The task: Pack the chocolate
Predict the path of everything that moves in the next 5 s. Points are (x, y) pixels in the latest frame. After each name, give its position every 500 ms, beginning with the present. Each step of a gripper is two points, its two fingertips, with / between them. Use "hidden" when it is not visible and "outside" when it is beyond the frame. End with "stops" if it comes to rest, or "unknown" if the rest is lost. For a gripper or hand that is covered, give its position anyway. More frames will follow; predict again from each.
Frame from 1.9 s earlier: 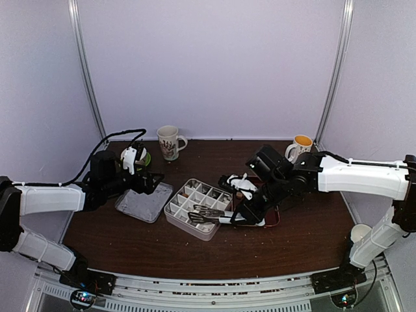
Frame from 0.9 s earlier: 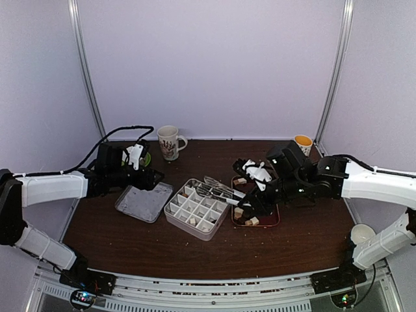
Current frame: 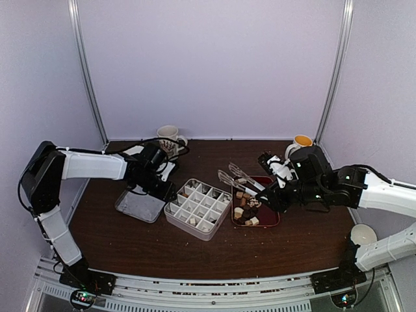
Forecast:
white compartment box: (198, 209) (195, 207) (190, 193) (192, 199) (192, 198) (194, 198) (196, 199) stops
white-handled tongs: (248, 186) (248, 185) (253, 183) (266, 192) (280, 199) (283, 204) (281, 208) (279, 212) (277, 213) stops
robot's left gripper: (167, 194)/(175, 198) (171, 196)/(172, 196) (167, 177)/(167, 177) (170, 180)/(170, 180) (169, 184)/(169, 185) (173, 191)/(173, 191) (174, 192)/(177, 192) (172, 182)/(179, 183) (167, 175)/(173, 176) stops
robot's right gripper: (257, 197)/(265, 190) (258, 195)/(266, 189) (262, 192)/(270, 186) (268, 198)/(276, 191) (284, 207)/(292, 201) (286, 206)/(294, 202) (279, 216)/(288, 211) (281, 216)/(289, 212) (280, 218)/(288, 214) (279, 217)/(286, 214) (278, 220)/(285, 217)

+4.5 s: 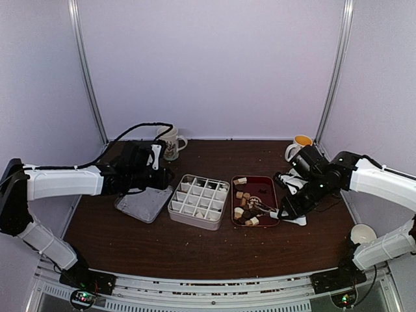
white-handled tongs: (276, 213) (275, 215) (275, 209) (265, 202) (232, 205) (221, 208) (222, 206) (222, 204) (243, 204) (267, 205) (273, 214)
dark chocolate piece: (248, 208) (248, 208) (249, 201) (237, 193) (198, 198) (187, 203) hidden hidden hidden hidden hidden
robot's left gripper: (167, 175)/(173, 176) (166, 174)/(173, 175) (165, 173)/(173, 174) (165, 173)/(172, 174) (161, 173)/(169, 174) (159, 173)/(167, 174) (159, 173)/(167, 174) (156, 174)/(169, 176) (140, 172)/(163, 176) stops
robot's right gripper: (279, 217)/(286, 214) (278, 220)/(285, 217) (279, 216)/(285, 214) (270, 205)/(276, 203) (233, 212)/(237, 209) (222, 213)/(227, 210) (221, 214)/(227, 209) (224, 210)/(230, 205) (246, 206)/(253, 200) (269, 210)/(277, 206) (275, 219)/(282, 215)

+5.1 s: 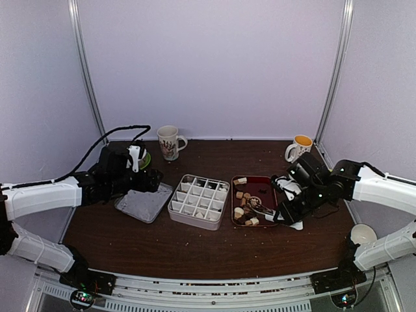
white-handled tongs: (274, 214) (272, 217) (269, 215) (265, 206) (261, 205) (265, 213) (264, 215) (261, 210) (261, 207) (258, 202) (236, 200)
dark chocolate piece: (246, 214) (246, 214) (244, 209) (238, 198) (232, 197) (238, 208) (237, 209) (236, 207) (236, 202) (229, 197) (204, 195)
robot's right gripper: (275, 220)/(283, 216) (274, 223)/(281, 219) (273, 222)/(280, 218) (268, 211)/(274, 208) (262, 206)/(267, 204) (268, 216)/(276, 212) (265, 217)/(273, 212) (264, 214)/(270, 209) (265, 211)/(270, 207) (265, 205)/(270, 202) (231, 205)/(235, 202)

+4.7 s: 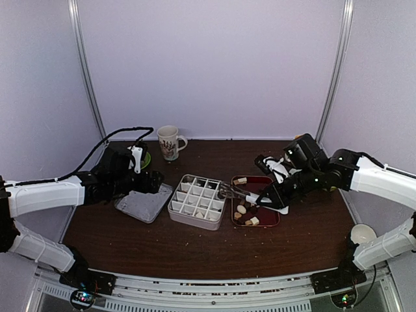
white-handled tongs: (254, 199) (226, 201) (208, 202) (204, 204) (204, 204) (209, 194) (229, 185) (255, 184) (260, 197) (262, 206) (262, 208)
dark chocolate piece: (222, 194) (194, 195) (176, 197) (175, 200) hidden hidden hidden hidden hidden hidden hidden
robot's left gripper: (141, 173)/(163, 177) (141, 172)/(162, 177) (138, 170)/(160, 174) (138, 171)/(160, 175) (138, 172)/(160, 176) (138, 172)/(160, 176) (138, 172)/(160, 176) (138, 172)/(160, 176) (140, 175)/(162, 179) (128, 180)/(150, 180) (113, 187)/(131, 186)
robot's right gripper: (257, 203)/(262, 199) (222, 207)/(227, 204) (211, 205)/(215, 201) (208, 209)/(213, 206) (208, 209)/(214, 205) (210, 201)/(216, 197) (235, 188)/(242, 184) (255, 191)/(263, 189) (258, 203)/(268, 200) (258, 209)/(271, 206) (255, 201)/(272, 198)

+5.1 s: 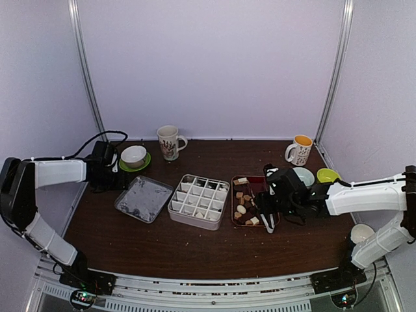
tin lid with rabbit picture: (144, 200) (144, 200) (144, 195) (142, 183) (143, 172) (161, 168) (178, 164) (187, 175) (196, 185) (198, 189) (195, 184)
robot's left gripper: (115, 185)/(129, 184) (116, 192)/(125, 192) (120, 196)/(125, 196) (120, 197)/(121, 197) (116, 174)/(116, 174) (133, 166)/(133, 166) (149, 163)/(149, 163) (158, 172)/(158, 172) (166, 179)/(166, 179) (169, 183)/(169, 183) (160, 156)/(171, 161)
robot's right gripper: (255, 200)/(272, 196) (255, 197)/(271, 192) (255, 193)/(271, 188) (256, 190)/(272, 185) (248, 184)/(263, 178) (243, 172)/(258, 154) (241, 209)/(243, 178) (237, 214)/(233, 191) (224, 207)/(219, 194) (219, 198)/(218, 195) (218, 200)/(217, 197)

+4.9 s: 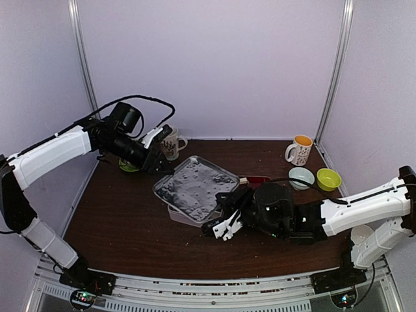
tin lid with rabbit picture: (196, 189) (193, 169) (198, 147) (217, 136) (226, 136) (229, 139) (229, 139) (226, 142) (217, 151) (208, 160) (200, 167)
robot's left gripper: (165, 170)/(174, 173) (137, 129)/(154, 139) (113, 122)/(134, 129) (107, 140)/(130, 141) (130, 174)/(149, 172) (157, 191)/(162, 190) (169, 206)/(174, 205) (172, 202)/(177, 202) (155, 182)/(166, 182) (155, 175)/(166, 174) (171, 174)/(174, 172)
robot's right gripper: (218, 199)/(217, 196) (214, 194)/(214, 190) (216, 168)/(218, 164) (224, 150)/(225, 149) (233, 150)/(234, 148) (235, 153)/(236, 152) (234, 153)/(236, 152) (234, 154)/(236, 153) (226, 162)/(228, 161) (217, 168)/(218, 167) (212, 172)/(213, 171)

